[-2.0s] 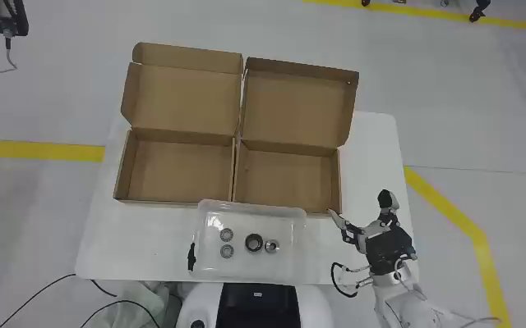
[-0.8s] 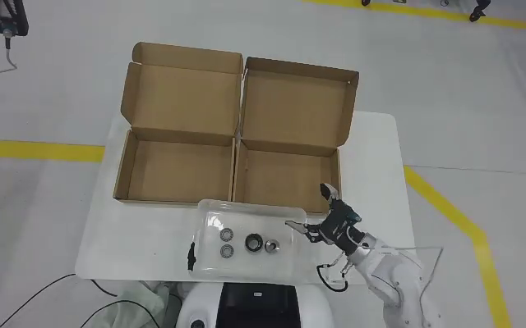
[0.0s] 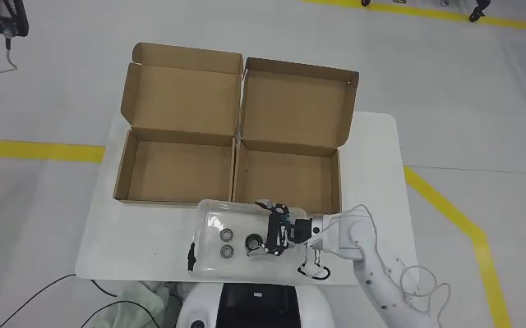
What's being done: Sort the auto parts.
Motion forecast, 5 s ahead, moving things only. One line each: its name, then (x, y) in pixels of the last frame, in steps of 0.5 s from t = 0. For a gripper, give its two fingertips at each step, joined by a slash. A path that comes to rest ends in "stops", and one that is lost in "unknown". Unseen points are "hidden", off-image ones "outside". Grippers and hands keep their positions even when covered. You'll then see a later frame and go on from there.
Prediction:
large dark splined sleeve: (254, 243) (254, 243) (254, 243) (254, 243) (254, 243) (254, 242) (245, 238) (227, 222) (222, 191) (229, 175) (251, 181)
robot's right gripper: (249, 258)/(256, 201) (249, 258)/(256, 201) (246, 270)/(248, 212) (250, 262)/(253, 220) (250, 268)/(253, 223) (248, 259)/(249, 234) (240, 251)/(241, 232) (220, 237)/(221, 216) (204, 200)/(207, 175) (222, 191)/(227, 165) (250, 198)/(257, 170)

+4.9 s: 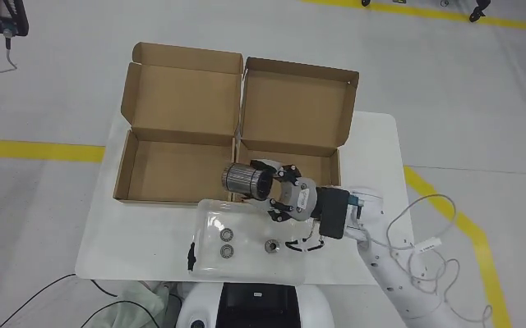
large dark splined sleeve: (247, 181) (267, 178) (268, 157) (270, 156) (271, 167) (269, 173) stops
robot's right gripper: (243, 200)/(250, 172) (264, 197)/(272, 169) (258, 167)/(269, 149) (259, 163)/(270, 150) (265, 170)/(275, 159) (261, 174)/(270, 164) (256, 180)/(272, 162) (249, 190)/(272, 157) (247, 228)/(258, 179) (257, 254)/(263, 199) (261, 264)/(264, 207)

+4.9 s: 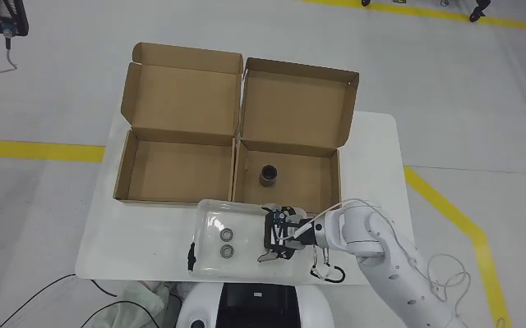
small silver splined sleeve: hidden hidden hidden hidden hidden hidden hidden hidden (253, 230) (248, 222) (258, 215)
robot's right gripper: (261, 264)/(264, 207) (261, 264)/(264, 207) (272, 275)/(271, 217) (275, 273)/(272, 223) (275, 267)/(272, 221) (274, 266)/(270, 224) (272, 258)/(270, 233) (267, 248)/(266, 241) (251, 240)/(251, 231) (242, 234)/(243, 223) (280, 234)/(284, 222)

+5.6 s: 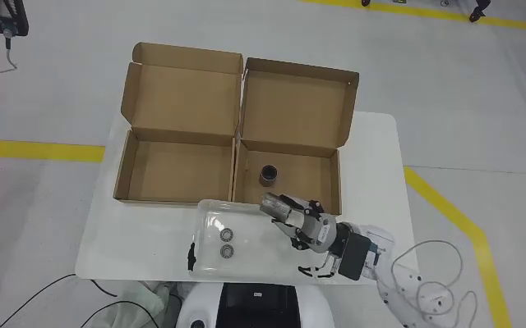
small silver splined sleeve: (276, 207) (280, 189) (281, 189) (282, 189) (282, 189) (282, 189) (285, 186) (290, 181) (292, 178) (291, 178) hidden
robot's right gripper: (273, 220)/(277, 209) (275, 196)/(280, 189) (276, 196)/(280, 189) (276, 196)/(280, 189) (276, 196)/(280, 189) (276, 196)/(280, 189) (276, 196)/(280, 189) (279, 191)/(284, 184) (291, 179)/(295, 174) (286, 179)/(290, 175) (282, 180)/(286, 175)

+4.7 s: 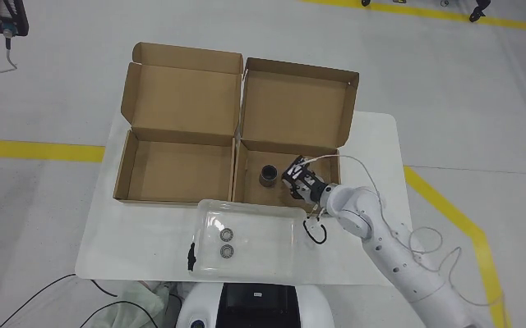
silver roller bearing: (227, 235) (227, 235) (227, 235) (227, 235) (227, 235) (227, 235) (227, 235) hidden hidden hidden (212, 228)
robot's right gripper: (283, 180)/(287, 175) (279, 185)/(290, 172) (266, 192)/(289, 160) (234, 236)/(252, 197) (230, 240)/(250, 198) (225, 260)/(240, 208) (211, 260)/(217, 231) (219, 252)/(223, 225) (221, 248)/(226, 223) (222, 237)/(223, 231) (208, 234)/(210, 229)

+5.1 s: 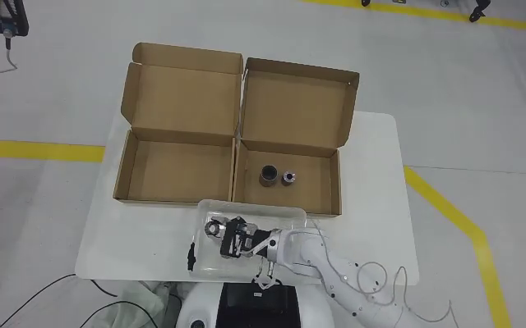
silver roller bearing: (212, 228) (207, 206) (204, 181) (201, 157) (212, 159) hidden hidden hidden hidden hidden (207, 173)
robot's right gripper: (208, 235)/(209, 230) (205, 213)/(207, 207) (194, 171)/(197, 163) (198, 167)/(201, 160) (205, 165)/(208, 160) (199, 171)/(202, 167) (203, 170)/(205, 167) (201, 173)/(208, 161) (186, 173)/(197, 153) (168, 186)/(179, 159) (188, 233)/(194, 202)

